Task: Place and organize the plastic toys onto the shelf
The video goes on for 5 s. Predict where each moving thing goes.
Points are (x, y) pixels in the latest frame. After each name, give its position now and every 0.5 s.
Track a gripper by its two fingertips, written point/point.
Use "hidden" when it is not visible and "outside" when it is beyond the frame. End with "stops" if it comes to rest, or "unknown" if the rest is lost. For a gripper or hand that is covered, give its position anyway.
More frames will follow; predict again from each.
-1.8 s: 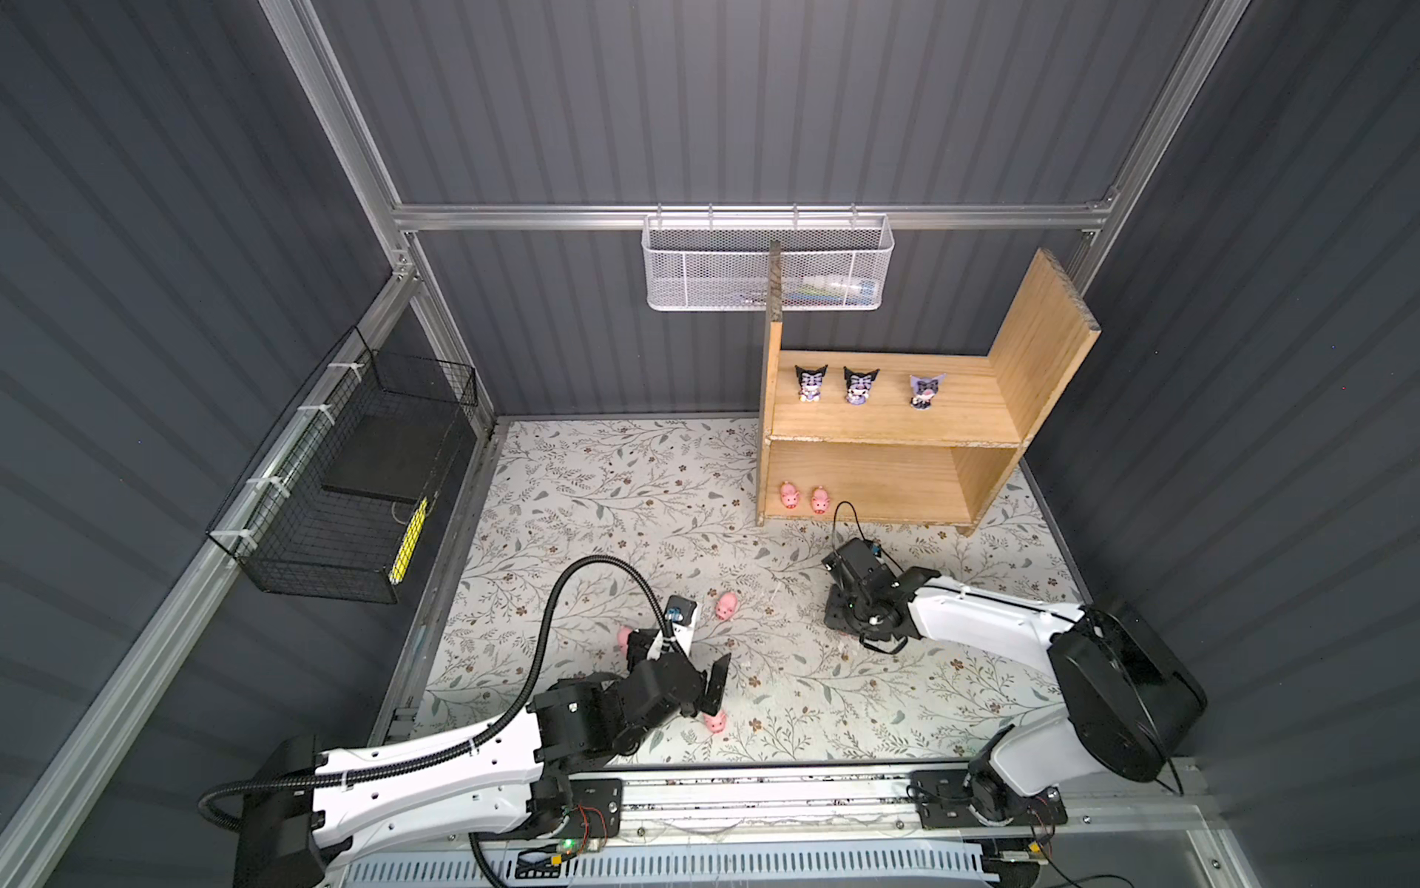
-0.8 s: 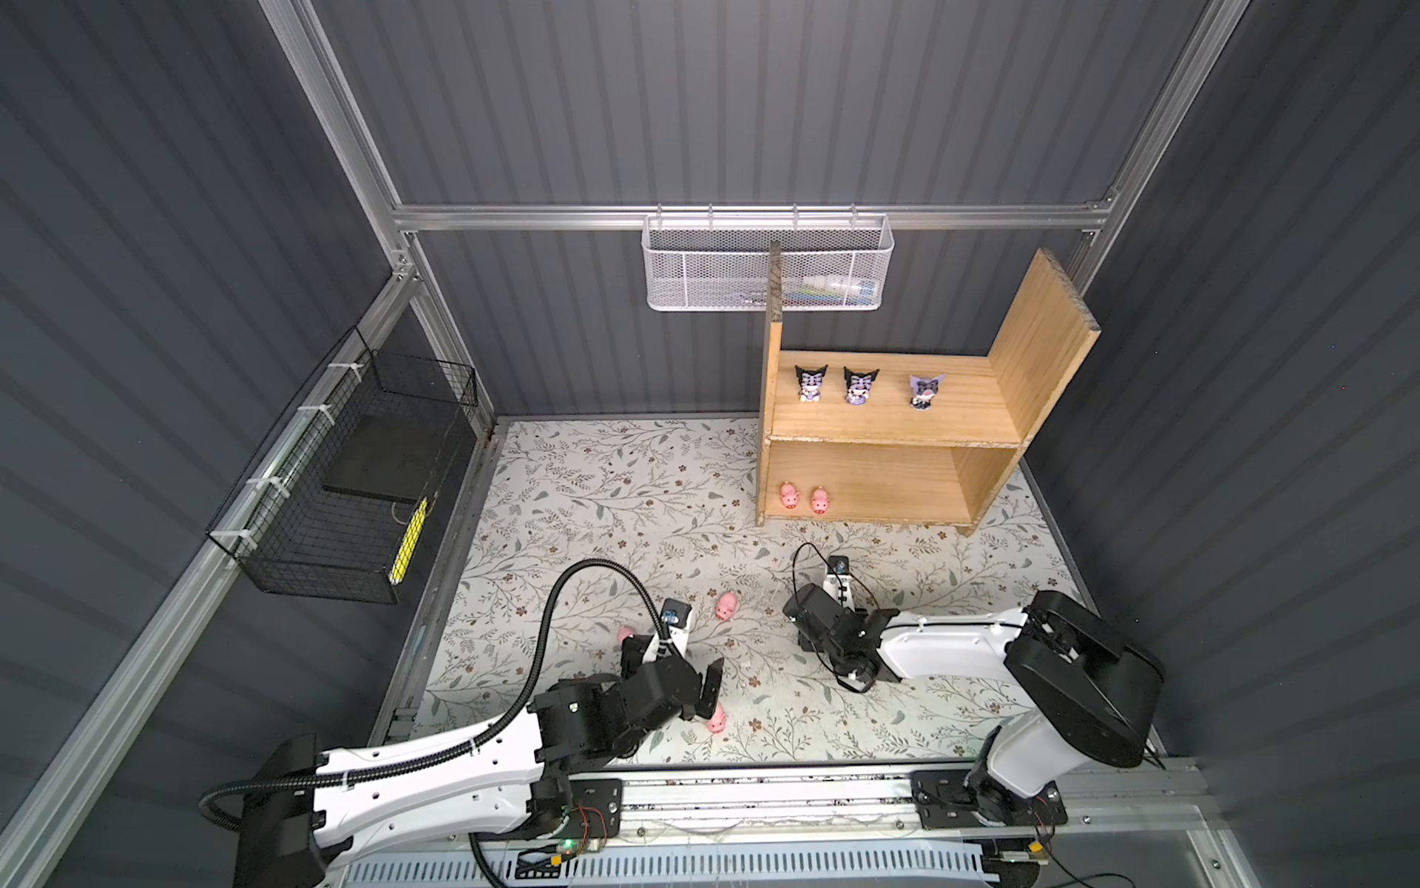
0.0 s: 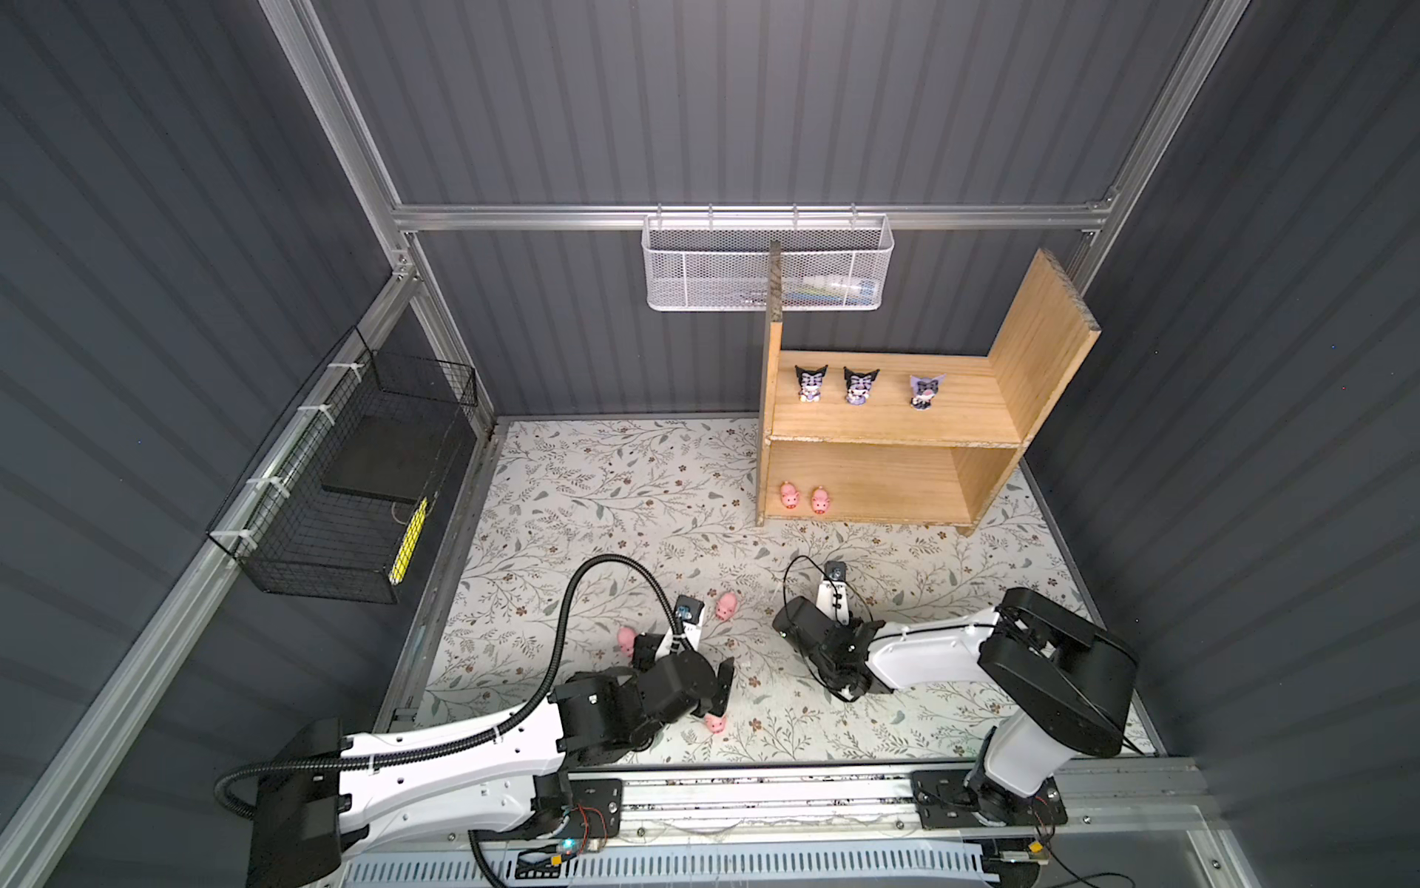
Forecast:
robot's left gripper: (674, 640)/(731, 662) (675, 636)/(733, 658) (675, 624)/(733, 650) (678, 607)/(738, 635) (682, 601)/(741, 631) (680, 598)/(739, 627) (679, 597)/(738, 626) (676, 596)/(736, 624) stops
robot's right gripper: (812, 614)/(827, 615) (828, 608)/(842, 607) (852, 542)/(867, 542) (854, 511)/(868, 510) (842, 498)/(856, 496) (836, 495)/(852, 493) (834, 494)/(853, 492) (843, 500)/(862, 499) (847, 502)/(859, 502) (847, 499)/(859, 499) (839, 487)/(853, 488)

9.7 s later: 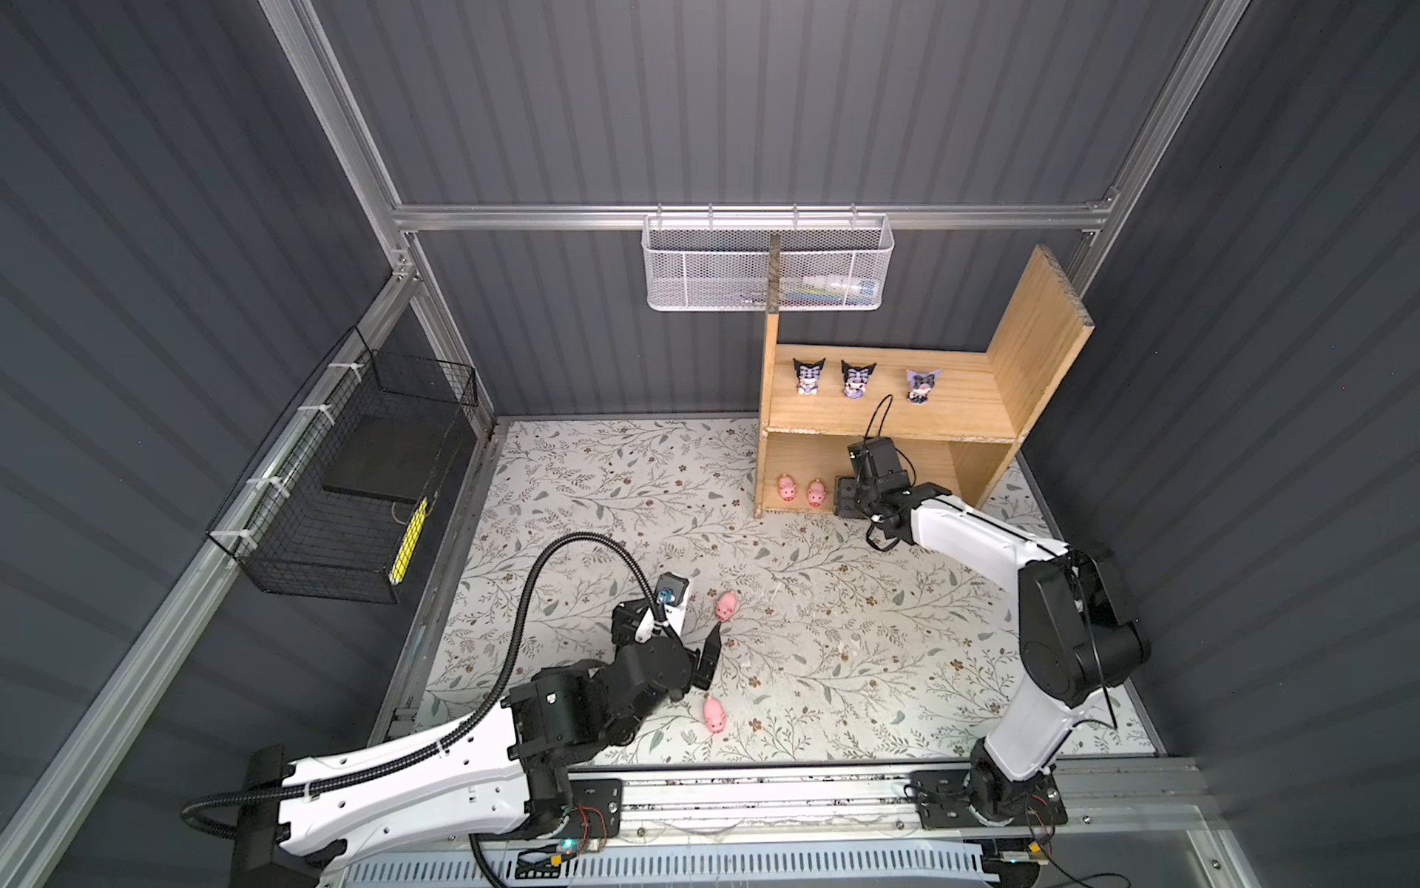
robot's left gripper: (656, 600)/(718, 626) (643, 615)/(705, 637) (620, 641)/(681, 651) (618, 651)/(676, 660) (617, 652)/(675, 660) (617, 652)/(675, 660) (618, 653)/(676, 661) (619, 654)/(678, 662) (621, 655)/(680, 664) (654, 641)/(714, 658) (710, 598)/(769, 629)
robot's right gripper: (840, 492)/(875, 494) (814, 521)/(858, 522) (754, 583)/(798, 579) (711, 604)/(748, 600) (704, 607)/(738, 604) (715, 604)/(744, 603) (732, 617)/(765, 612) (720, 615)/(748, 607) (744, 609)/(758, 605) (815, 564)/(830, 563) (863, 536)/(878, 536)

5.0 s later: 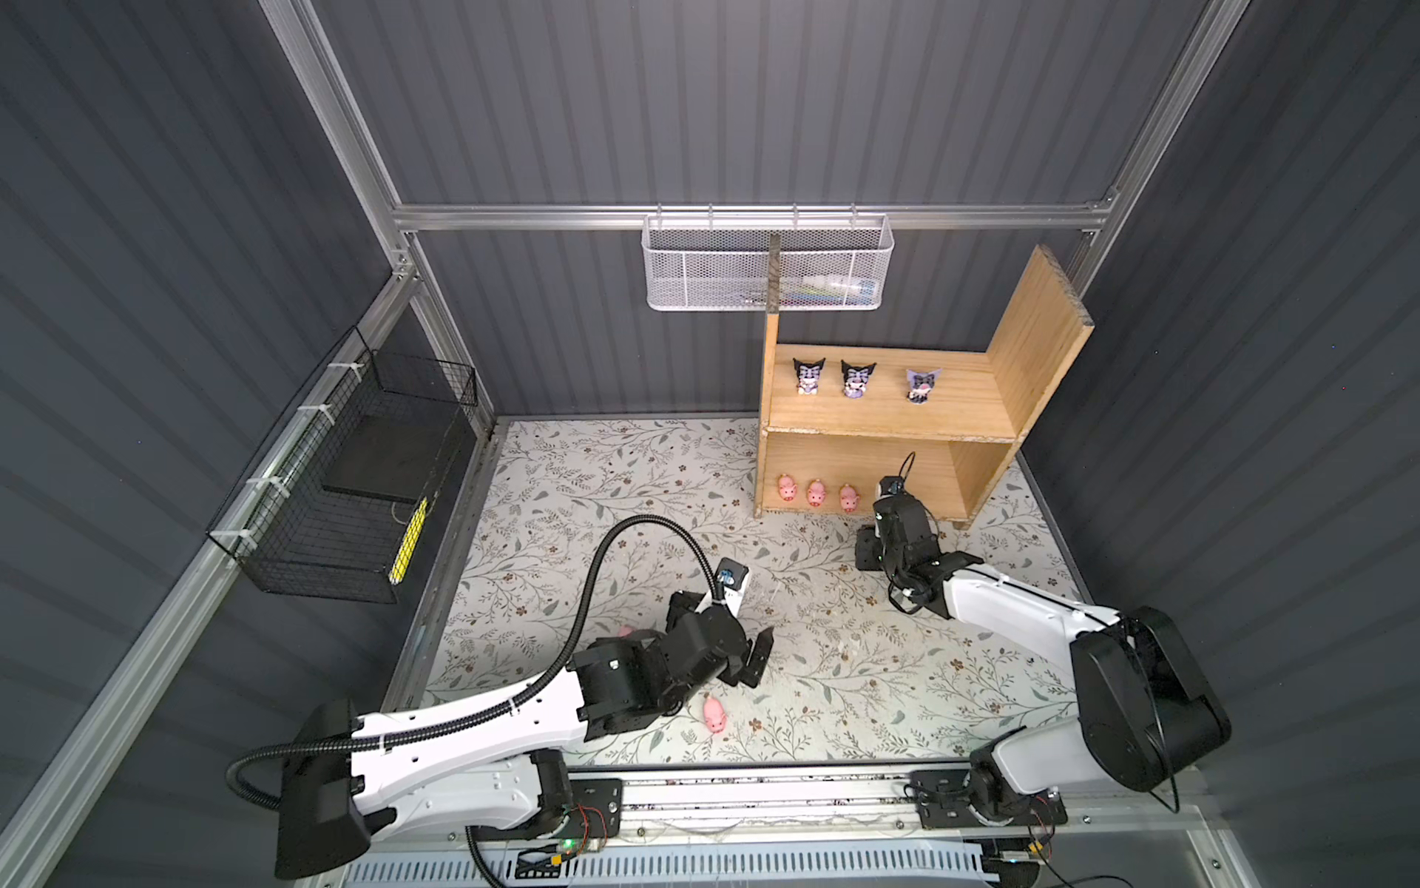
robot's left gripper: (710, 598)/(769, 629) (713, 573)/(770, 603) (721, 563)/(777, 594) (721, 562)/(776, 593) (719, 561)/(775, 592) (715, 560)/(772, 590) (686, 580)/(744, 605) (635, 620)/(695, 630) (620, 633)/(679, 637) (608, 639)/(668, 642) (607, 640)/(666, 643)
robot's right gripper: (863, 536)/(878, 536) (863, 510)/(878, 510) (870, 505)/(886, 507) (866, 499)/(883, 501) (861, 497)/(887, 500) (866, 499)/(898, 503) (846, 538)/(883, 540) (782, 636)/(822, 623) (714, 720)/(757, 690) (695, 734)/(731, 708) (701, 725)/(728, 708)

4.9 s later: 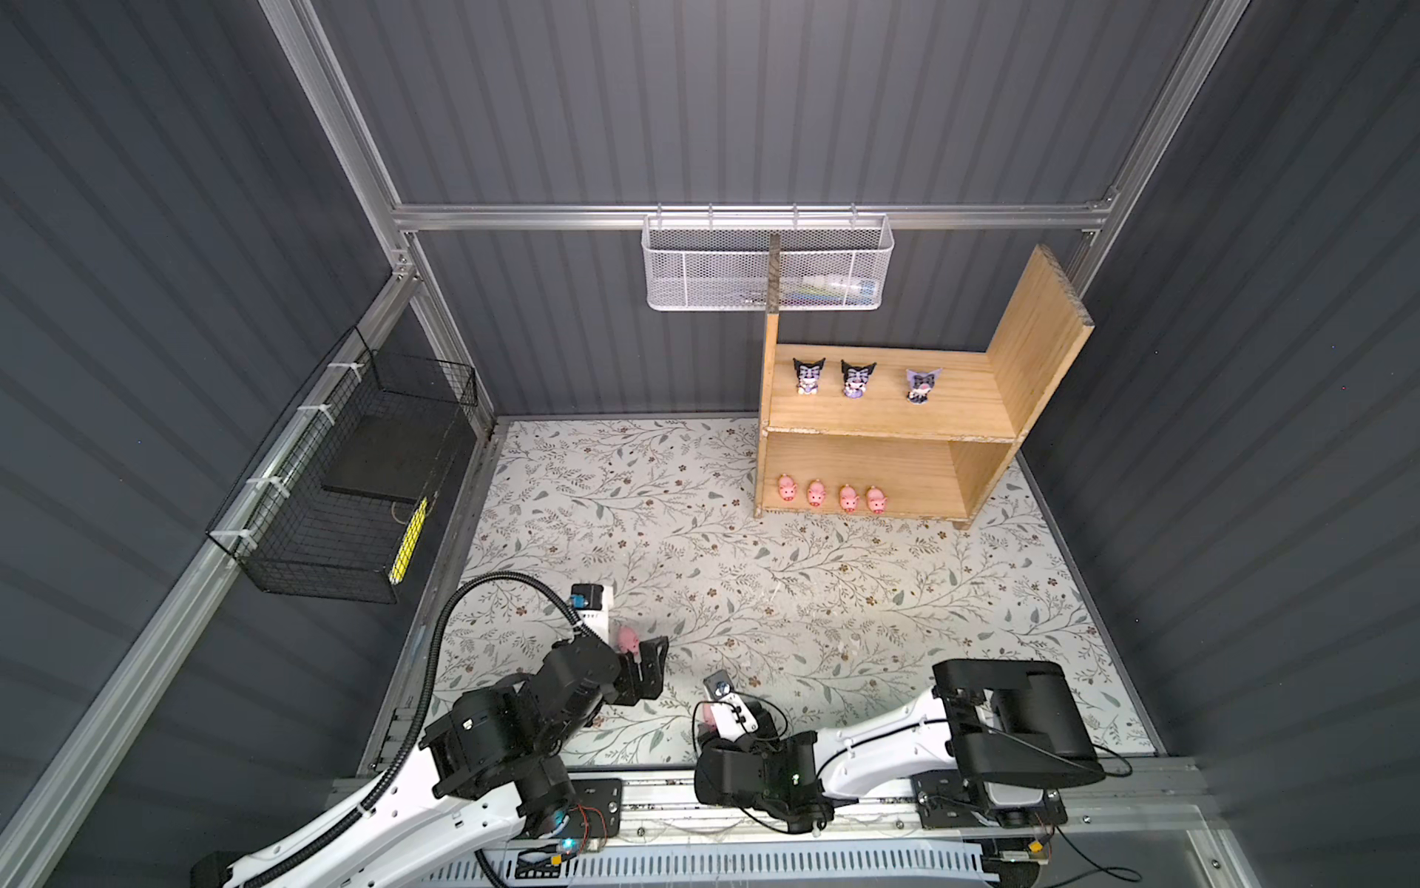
pink pig toy: (710, 715) (728, 699) (766, 659) hidden hidden hidden hidden hidden hidden hidden hidden
robot's left gripper: (607, 640)/(667, 643) (608, 641)/(668, 644) (621, 635)/(681, 640) (674, 608)/(733, 625) (719, 573)/(775, 599) (715, 559)/(770, 586) (716, 557)/(771, 583) (712, 551)/(767, 576) stops
robot's right gripper: (700, 727)/(730, 709) (716, 707)/(731, 699) (756, 666)/(769, 660) (863, 574)/(877, 574) (886, 532)/(899, 534) (902, 511)/(915, 512) (893, 499)/(907, 501) (891, 502)/(908, 505) (893, 504)/(914, 508) (895, 505)/(922, 509) (890, 503)/(926, 509)

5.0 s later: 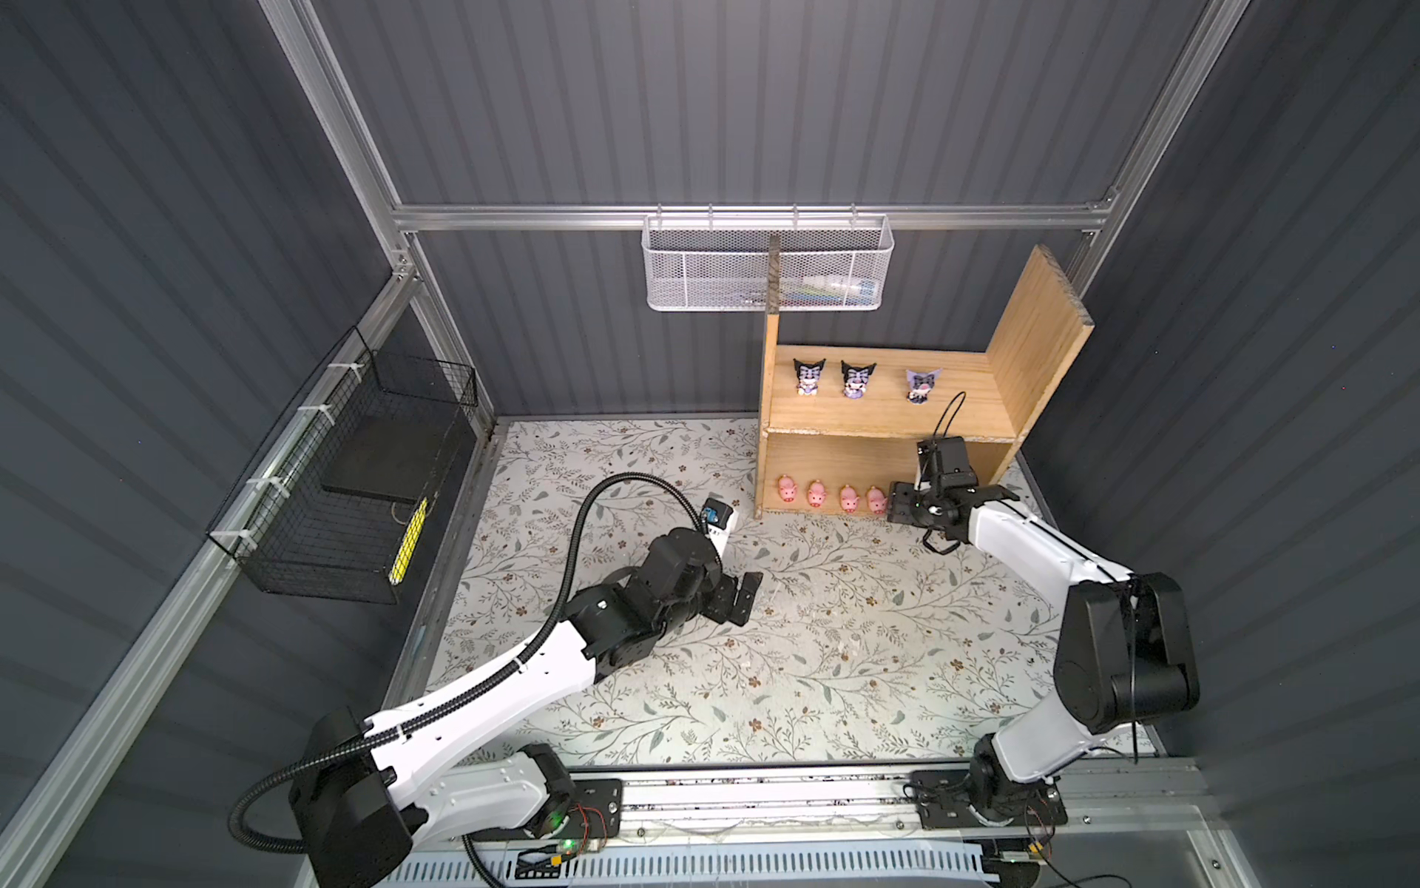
pink pig toy: hidden hidden hidden (628, 642) (628, 642) (628, 642) (626, 639) (659, 633) (747, 601) (844, 561) (912, 528)
robot's left gripper: (703, 550)/(759, 576) (664, 570)/(723, 588) (610, 598)/(672, 603) (572, 617)/(636, 614) (555, 615)/(621, 611) (552, 615)/(618, 610) (551, 615)/(617, 610) (551, 615)/(617, 610) (605, 611)/(668, 614) (667, 594)/(725, 606) (705, 574)/(760, 593)
robot's right gripper: (890, 503)/(926, 509) (873, 524)/(920, 530) (792, 613)/(837, 599) (688, 664)/(726, 637) (628, 667)/(661, 641) (611, 676)/(641, 651) (616, 657)/(636, 643) (656, 645)/(668, 637) (739, 621)/(751, 614) (842, 568)/(855, 567) (901, 545)/(914, 547)

